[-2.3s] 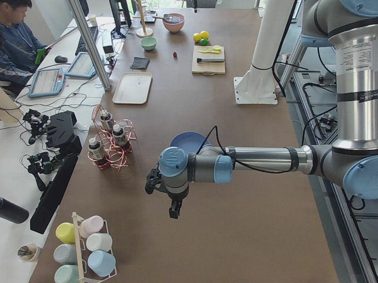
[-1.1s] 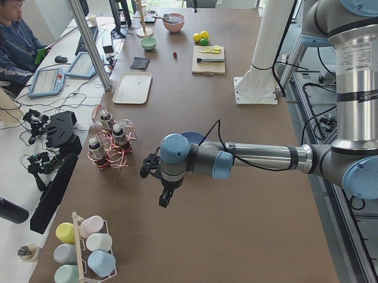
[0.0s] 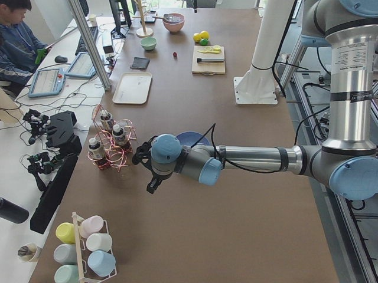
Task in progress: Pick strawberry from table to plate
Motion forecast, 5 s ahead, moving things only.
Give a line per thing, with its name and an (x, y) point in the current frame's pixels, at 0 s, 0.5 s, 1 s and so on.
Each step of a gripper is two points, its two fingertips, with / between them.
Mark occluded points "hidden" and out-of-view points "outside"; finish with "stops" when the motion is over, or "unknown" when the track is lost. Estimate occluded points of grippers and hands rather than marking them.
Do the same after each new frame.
blue plate: (190, 149) (190, 149) (190, 149) (190, 149) (189, 146) (186, 137) (182, 127) (178, 106) (175, 87) stops
robot's left gripper: (154, 187)/(166, 169) (152, 173)/(164, 157) (161, 175)/(170, 160) (179, 175)/(185, 159) (184, 171)/(189, 158) (184, 163)/(185, 160) (174, 141)/(174, 141) (167, 113)/(167, 112) (171, 98)/(171, 97) (169, 97)/(170, 96) (161, 114)/(166, 104)
robot's right gripper: (196, 15)/(195, 11) (193, 14)/(191, 10) (191, 14)/(190, 10) (191, 15)/(190, 11) (191, 15)/(190, 11) (191, 15)/(190, 11) (191, 15)/(190, 11) (191, 15)/(190, 11) (191, 15)/(190, 11) (190, 16)/(190, 12) (185, 23)/(185, 18)

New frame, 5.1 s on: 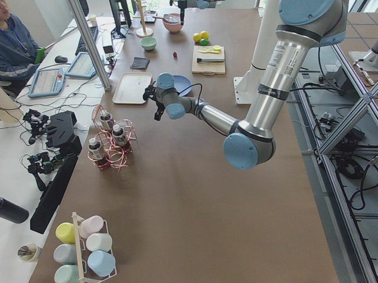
red strawberry: (175, 55) (175, 55) (175, 55) (175, 55) (175, 55) (175, 55) (174, 58) (173, 61) (175, 73) (176, 83) (177, 85)
robot's left gripper: (158, 120)/(165, 108) (144, 156)/(153, 142) (142, 195)/(150, 176) (147, 211)/(153, 191) (147, 212)/(154, 192) (148, 212)/(154, 192) (148, 213)/(154, 192) (150, 214)/(156, 194) (151, 214)/(157, 194) (154, 215)/(159, 194) (158, 216)/(163, 195)
robot's right gripper: (183, 26)/(183, 21) (177, 42)/(179, 36) (176, 48)/(178, 42) (174, 53)/(176, 47) (173, 56)/(175, 51) (174, 57)/(175, 52) (175, 57)/(176, 55) (173, 62)/(174, 60) (174, 74)/(177, 72) (176, 84)/(179, 83) (177, 87)/(180, 85)

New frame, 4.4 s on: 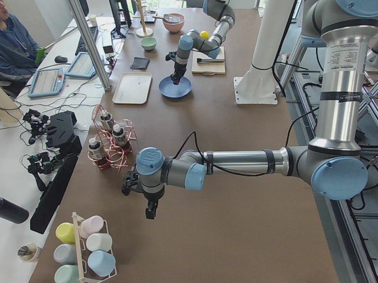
robot's left gripper: (153, 215)/(158, 194) (157, 216)/(162, 195) (161, 218)/(166, 197) (163, 219)/(167, 198) (164, 219)/(168, 198) (165, 215)/(169, 194) (169, 198)/(172, 178) (170, 197)/(172, 176) (171, 199)/(173, 178) stops
robot's right gripper: (175, 83)/(178, 81) (177, 86)/(180, 85) (176, 87)/(181, 84) (172, 83)/(180, 77) (169, 64)/(175, 58) (169, 38)/(172, 31) (173, 22)/(173, 16) (181, 9)/(180, 3) (191, 6)/outside (194, 7)/(193, 2) (194, 7)/(193, 2)

